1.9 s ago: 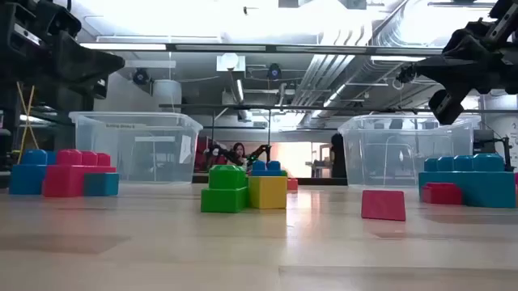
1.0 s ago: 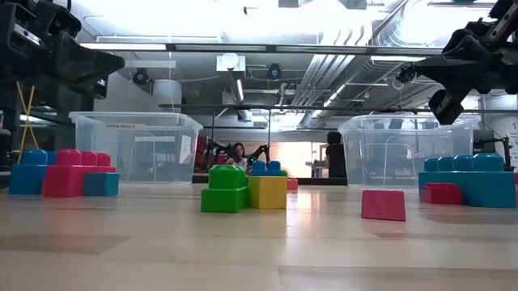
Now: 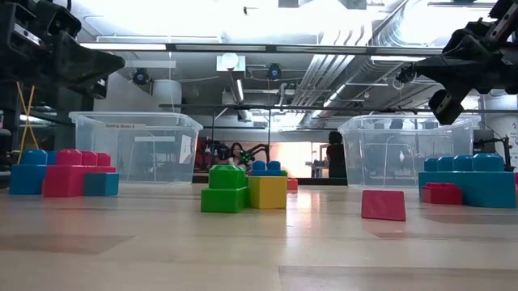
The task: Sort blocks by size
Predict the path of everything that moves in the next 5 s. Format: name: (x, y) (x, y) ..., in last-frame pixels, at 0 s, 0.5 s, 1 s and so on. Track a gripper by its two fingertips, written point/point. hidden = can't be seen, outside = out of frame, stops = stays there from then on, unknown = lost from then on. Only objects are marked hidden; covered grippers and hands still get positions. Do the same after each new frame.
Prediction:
large pink block: (79, 173) (79, 173) (79, 173) (79, 173) (79, 173) (78, 173) (117, 136) (127, 150) (138, 165) (142, 171) (142, 171)
robot's left gripper: (125, 64)/(125, 64) (127, 11)/(127, 11) (178, 12)/(179, 6) (87, 100)/(110, 94) (75, 152)/(100, 156) (77, 171)/(99, 174) (127, 127)/(135, 125) (147, 74)/(152, 74) (141, 90)/(158, 91) (68, 80)/(99, 76) (23, 149)/(65, 154)

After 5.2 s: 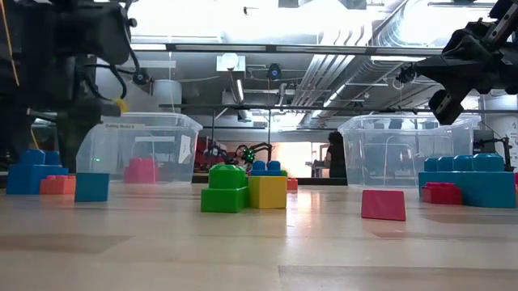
large blue block: (36, 172) (42, 173) (123, 84) (147, 95) (144, 152) (157, 177) stops
robot's left gripper: (19, 162)/(63, 167) (41, 169)/(52, 170) (128, 76)/(136, 74) (148, 93)/(153, 93) (151, 95)/(168, 87) (16, 31)/(48, 10) outside outside outside outside (104, 64)/(112, 61)

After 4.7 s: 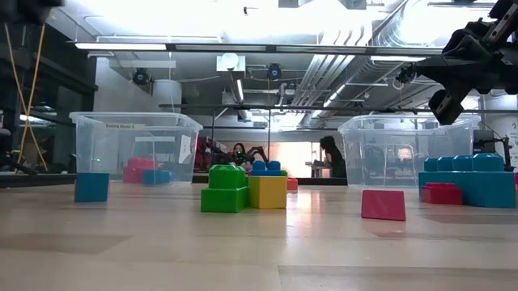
large blue block: hidden (125, 84) (128, 121) (132, 168) (130, 172) (129, 175) stops
green block: hidden hidden hidden hidden hidden hidden hidden hidden (30, 86) (134, 86) (160, 155)
robot's left gripper: outside (126, 71)/(133, 70) (124, 100)/(134, 101) (130, 89)/(150, 80) outside outside outside outside (61, 56)/(69, 53) (134, 80)/(138, 79) (151, 102)/(163, 98)

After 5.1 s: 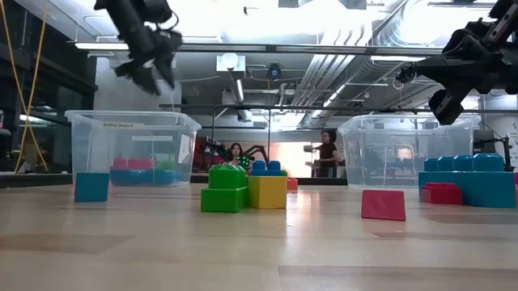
green block: (166, 170) (168, 173) (168, 173) (168, 173) (168, 173) hidden (168, 173) (168, 173) (175, 173) stops
large green block: (225, 189) (225, 189) (225, 189) (225, 189) (213, 184) (175, 152) (138, 89) (143, 145) (159, 168) stops
robot's left gripper: (163, 93)/(175, 86) (215, 81)/(228, 68) (206, 141)/(234, 128) (208, 167)/(246, 153) (199, 201)/(235, 194) (195, 145)/(204, 143) (132, 74)/(139, 74) (146, 105)/(166, 101) (189, 29)/(200, 7) (191, 4)/outside (190, 3)/outside
robot's right gripper: (415, 70)/(415, 71) (415, 70)/(415, 70) (415, 70)/(414, 71) (415, 70)/(414, 71) (415, 70)/(414, 71) (415, 70)/(414, 71) (415, 70)/(414, 71) (415, 70)/(414, 71) (400, 55)/(400, 56) outside (418, 124)/(419, 125)

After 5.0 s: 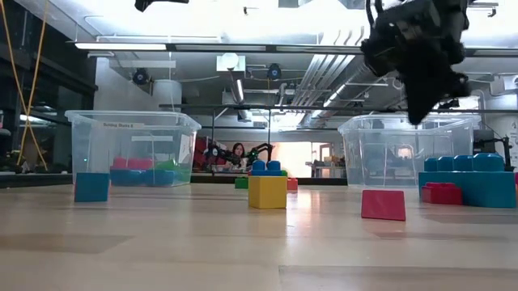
large blue block: (128, 177) (128, 177) (128, 177) (128, 177) (128, 177) (128, 177) (127, 177) (124, 177) (112, 177) stops
long teal block: (468, 181) (468, 181) (454, 170) (385, 116) (293, 76) (193, 70) (155, 94) (155, 134) (146, 169) stops
robot's left gripper: (190, 3)/outside (185, 10)/outside (185, 10)/outside outside outside outside outside outside outside (215, 4)/outside (233, 1)/outside
robot's right gripper: (418, 124)/(419, 125) (435, 134)/(464, 133) (423, 180)/(463, 182) (405, 163)/(421, 165) (265, 34)/(273, 44) (182, 56)/(189, 65) (152, 64)/(165, 84) (177, 73)/(197, 91) (261, 131)/(268, 134) (266, 161)/(266, 160) (261, 173)/(264, 169)

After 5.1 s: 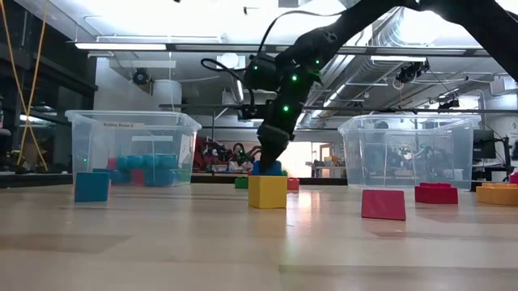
large blue block: (266, 175) (251, 154) (205, 151) (150, 152) (95, 154) stops
small dark green block: (243, 183) (231, 183) (227, 183) stops
green single-stud block: (281, 179) (281, 179) (281, 179) (281, 179) (281, 179) (281, 179) (283, 180) (295, 180) (297, 180) (300, 180) (303, 180)
robot's left gripper: outside outside outside outside outside outside outside outside (197, 2)/outside stops
robot's right gripper: (261, 172)/(264, 169) (254, 158)/(256, 157) (192, 66)/(197, 69) (175, 66)/(186, 76) (225, 101)/(236, 106) (276, 158)/(293, 160) (278, 177)/(296, 179) (291, 180)/(309, 180) (288, 180)/(308, 181) (290, 192)/(312, 193) (284, 176)/(295, 177)

